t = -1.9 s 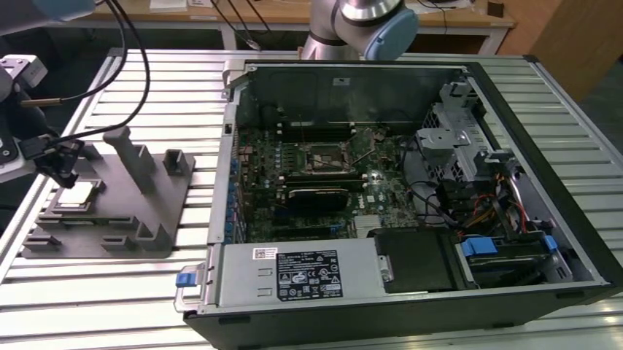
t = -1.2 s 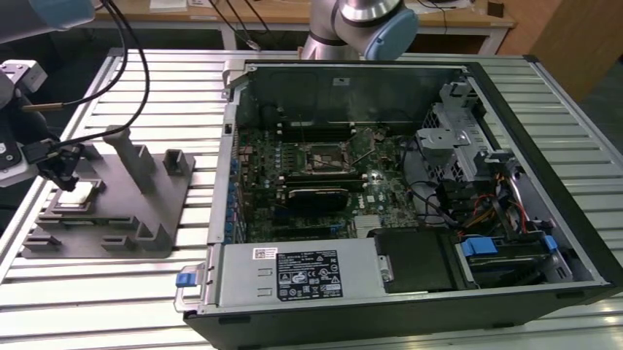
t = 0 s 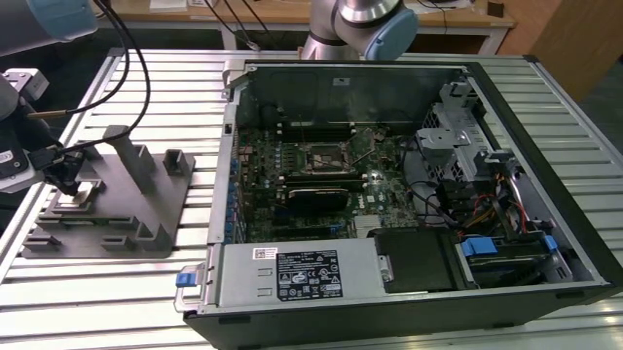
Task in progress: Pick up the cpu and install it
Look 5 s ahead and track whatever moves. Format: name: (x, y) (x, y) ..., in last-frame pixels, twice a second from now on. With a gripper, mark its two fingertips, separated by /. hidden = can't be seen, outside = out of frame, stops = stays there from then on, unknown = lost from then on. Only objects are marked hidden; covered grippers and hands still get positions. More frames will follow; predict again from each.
gripper: (74, 190)/(74, 190) (74, 189)/(74, 189) (76, 189)/(72, 189) (83, 189)/(65, 189) (87, 188)/(59, 189) (88, 189)/(58, 189) (89, 190)/(59, 191) stops

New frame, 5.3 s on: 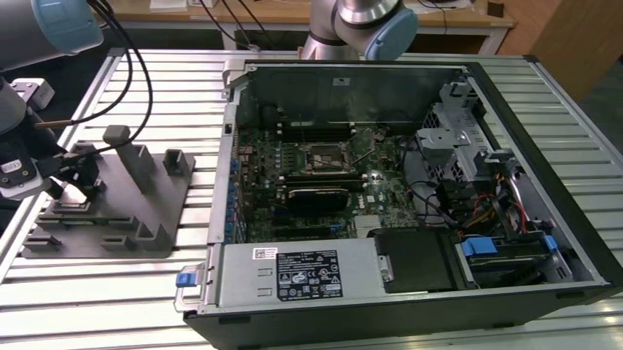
silver CPU chip: (76, 194) (76, 194) (76, 194) (76, 194) (76, 194) (75, 194) (70, 190) (65, 186) (60, 180) (54, 174) (47, 168)
gripper: (92, 194)/(62, 194) (92, 194)/(63, 194) (93, 194)/(63, 194) (92, 194)/(64, 195) (92, 194)/(64, 195) (91, 193)/(63, 193) (88, 190)/(60, 190) (85, 186)/(57, 186) (80, 180)/(52, 181) (75, 174)/(45, 174) (69, 167)/(39, 167)

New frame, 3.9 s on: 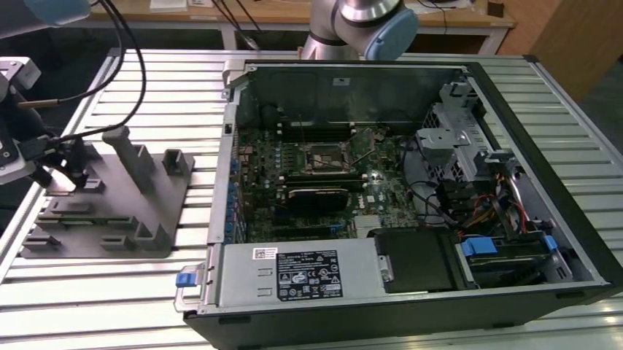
silver CPU chip: (61, 182) (55, 175) (48, 169) (42, 162) (35, 156) (26, 145) (15, 134) (5, 122) hidden hidden hidden
gripper: (81, 182)/(53, 182) (76, 175)/(47, 175) (70, 168)/(40, 169) (64, 161)/(33, 162) (59, 155)/(27, 155) (51, 146)/(19, 147) (40, 133)/(6, 134) (32, 124)/outside (24, 114)/outside (17, 106)/outside (9, 97)/outside

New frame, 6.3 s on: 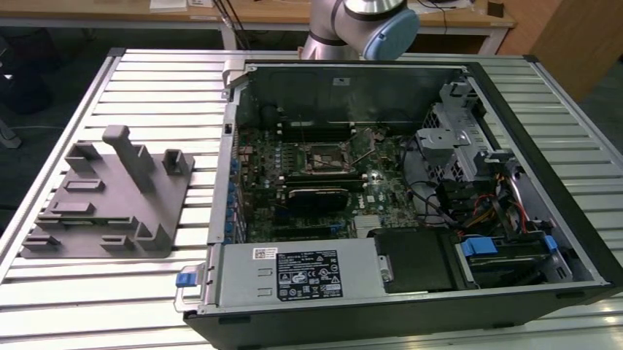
silver CPU chip: hidden (0, 91) (1, 91) (2, 89) (10, 89) (19, 89) (27, 89) (36, 89) (49, 89) (61, 89) (73, 89)
gripper: (4, 89)/outside (12, 89)/outside (20, 89)/outside (28, 89)/outside (37, 89)/outside (45, 89)/(5, 89) (54, 89)/(15, 89) (65, 89)/(26, 89) (76, 89)/(37, 89) (88, 89)/(49, 89) (100, 89)/(62, 89)

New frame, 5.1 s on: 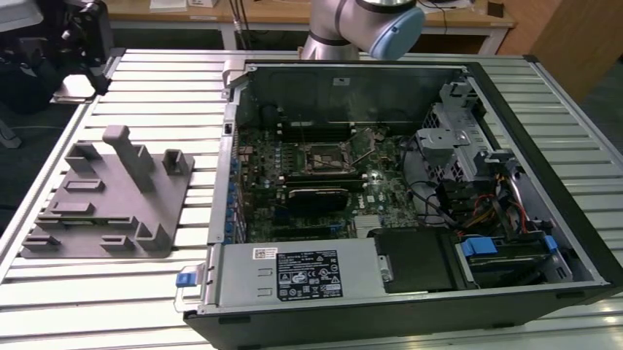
silver CPU chip: (75, 89) (87, 89) (99, 89) (111, 89) (123, 89) (134, 88) (145, 88) (156, 88) (166, 88) (176, 87) (185, 87)
gripper: (103, 89)/(64, 89) (117, 89)/(78, 89) (128, 89)/(90, 89) (138, 89)/(100, 89) (148, 89)/(110, 89) (157, 89)/(119, 89) (166, 89)/(129, 89) (176, 89)/(139, 89) (187, 89)/(150, 89) (197, 89)/(160, 89) (208, 89)/(171, 89)

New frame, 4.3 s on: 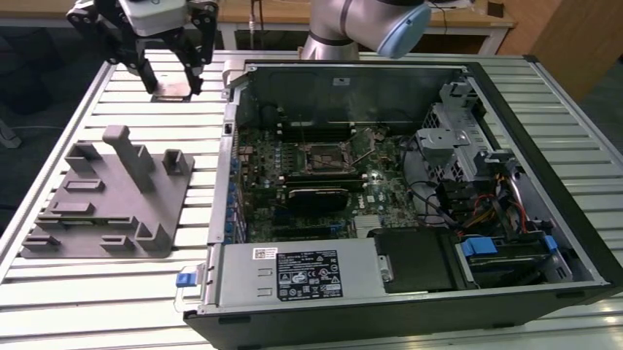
silver CPU chip: (172, 87) (181, 87) (194, 87) (208, 87) (225, 87) (242, 87) (259, 87) (276, 87) (289, 89) (299, 92) (309, 95)
gripper: (194, 89)/(156, 89) (203, 89)/(166, 89) (216, 89)/(180, 89) (231, 89)/(194, 89) (247, 89)/(210, 89) (265, 89)/(229, 89) (282, 89)/(246, 89) (297, 89)/(261, 89) (310, 90)/(275, 90) (318, 93)/(284, 94) (327, 97)/(294, 98)

